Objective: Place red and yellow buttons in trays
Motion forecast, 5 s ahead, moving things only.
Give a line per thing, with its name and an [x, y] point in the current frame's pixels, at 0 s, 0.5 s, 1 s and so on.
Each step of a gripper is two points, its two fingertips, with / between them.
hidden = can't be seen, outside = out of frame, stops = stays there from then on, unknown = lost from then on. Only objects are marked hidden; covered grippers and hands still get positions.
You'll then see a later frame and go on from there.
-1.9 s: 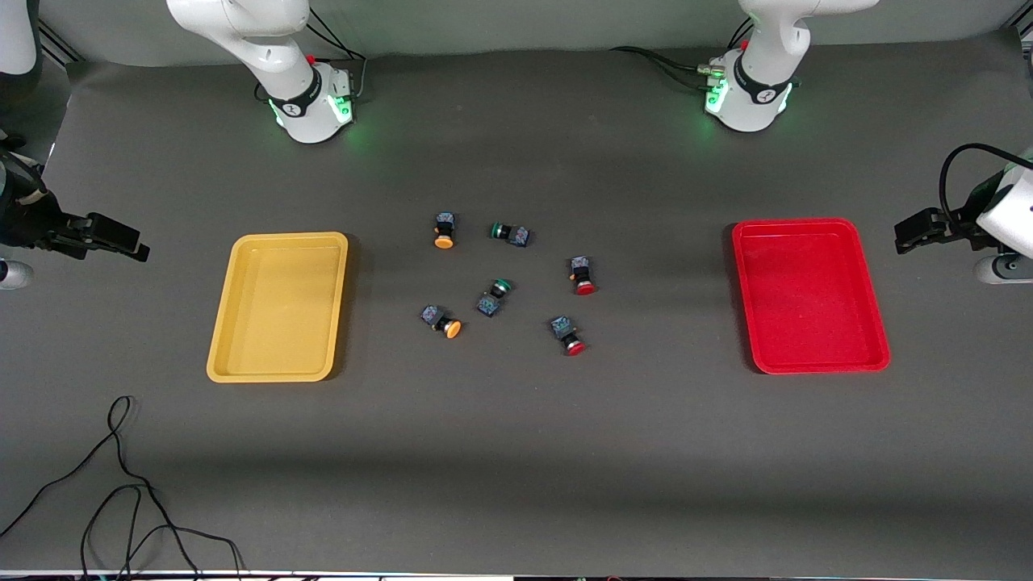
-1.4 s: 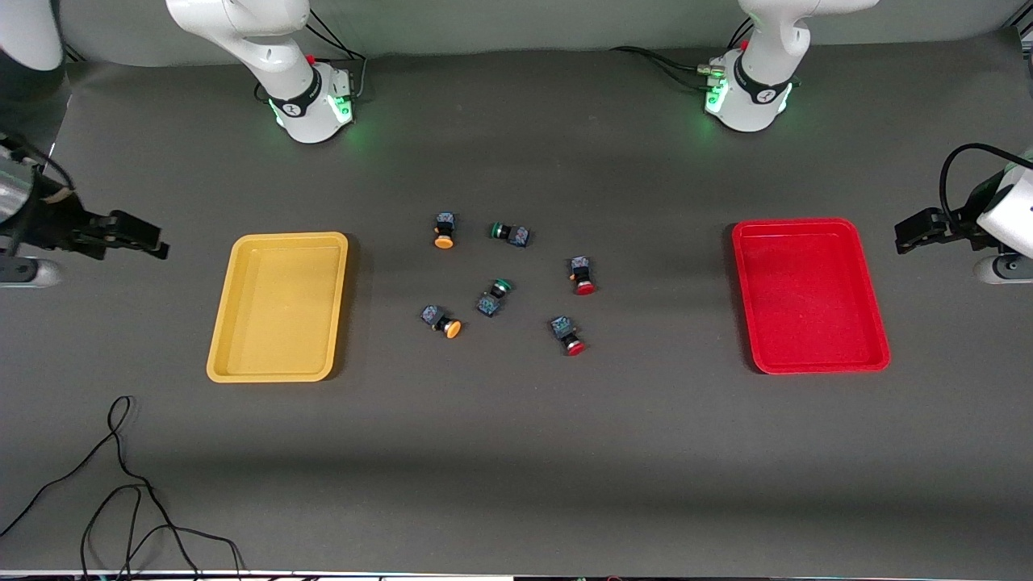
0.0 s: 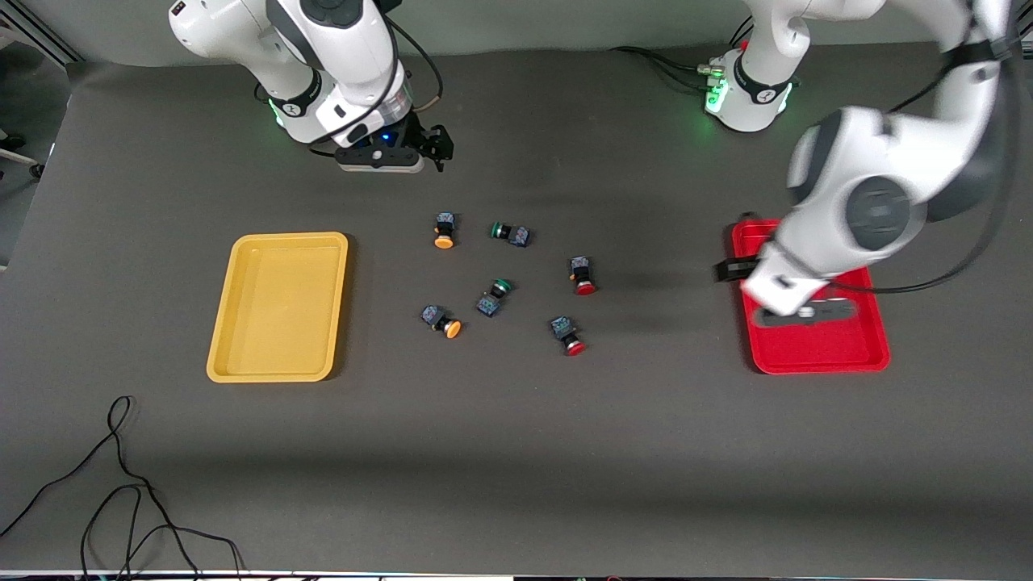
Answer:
yellow push button: [444, 231] [444, 231] [444, 231] [444, 231] [444, 231] [429, 228] [403, 223] [286, 261] [202, 295] [237, 306] [249, 318]
red push button: [581, 274] hidden hidden hidden hidden hidden [786, 270] hidden hidden hidden [768, 261]
robot's left gripper: [728, 277]/[781, 270] [614, 283]/[654, 264] [577, 290]/[610, 267] [571, 285]/[594, 271] [597, 283]/[609, 275] [730, 290]/[747, 286] [787, 287]/[803, 284] [770, 272]/[800, 267] [679, 301]/[728, 287] [566, 355]/[603, 333] [547, 357]/[581, 336]
robot's right gripper: [391, 167]/[440, 168] [407, 200]/[450, 201] [421, 227]/[460, 229] [423, 232]/[461, 234] [436, 237]/[452, 237] [437, 230]/[451, 231] [396, 229]/[414, 229] [257, 286]/[275, 284] [192, 303]/[208, 302] [235, 317]/[249, 316] [228, 328]/[261, 324]

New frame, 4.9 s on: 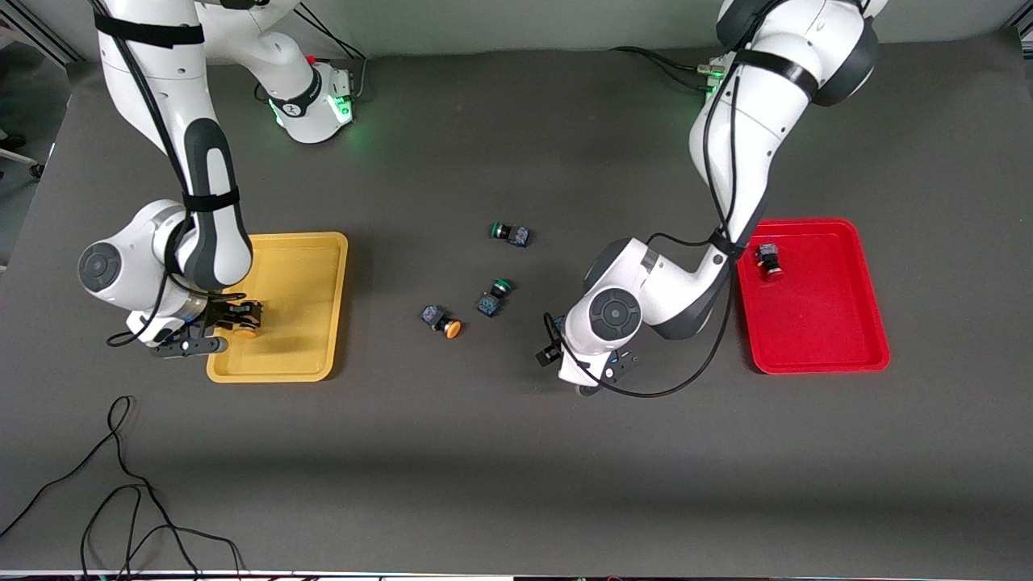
yellow push button: [441, 320] [441, 320] [441, 320] [441, 320] [441, 320] [441, 320] [438, 324] [409, 311] [307, 302] [289, 304] [291, 312]
red push button: hidden hidden [639, 339] [747, 333] [782, 320] [817, 307] stops
robot's left gripper: [550, 355]/[585, 333] [550, 355]/[570, 343] [625, 356]/[640, 349] [775, 338]/[793, 336] [824, 313]/[841, 313] [824, 310]/[857, 309] [869, 298]/[928, 293] [885, 266]/[949, 259] [872, 247]/[938, 243] [883, 245]/[950, 240] [896, 232]/[966, 226]
robot's right gripper: [231, 326]/[257, 323] [204, 330]/[249, 322] [272, 328]/[319, 309] [383, 327]/[420, 294] [412, 335]/[444, 305] [428, 339]/[458, 312] [431, 335]/[444, 323] [401, 316]/[419, 306] [289, 309]/[309, 306] [269, 309]/[286, 309] [277, 318]/[301, 317]

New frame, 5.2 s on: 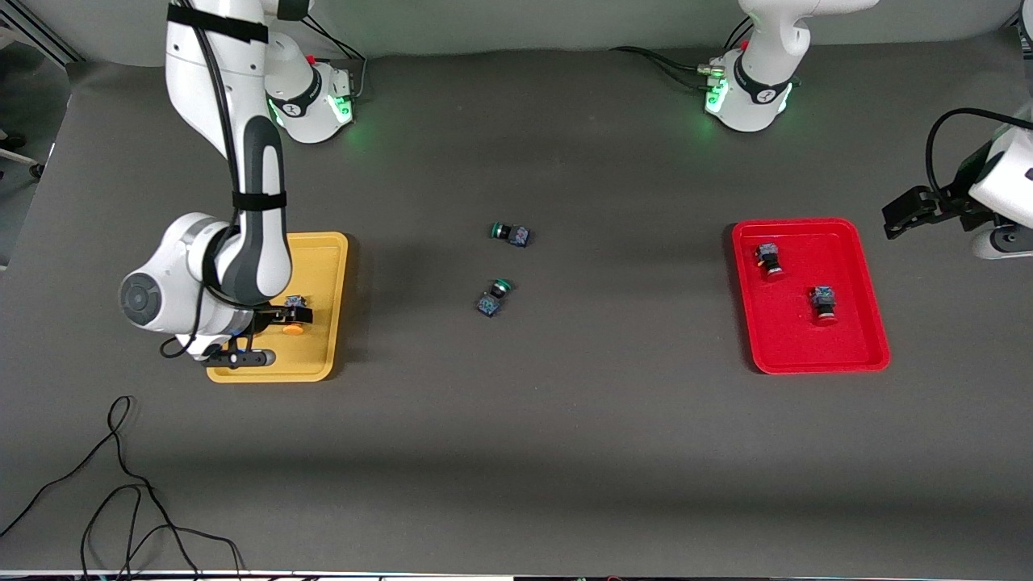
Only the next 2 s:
robot's left gripper: [891, 233]/[962, 225] [884, 230]/[955, 221] [916, 226]/[990, 221] stops
robot's right gripper: [274, 320]/[308, 319] [228, 310]/[275, 308] [182, 294]/[234, 296] [131, 271]/[184, 274] [105, 258]/[161, 261]

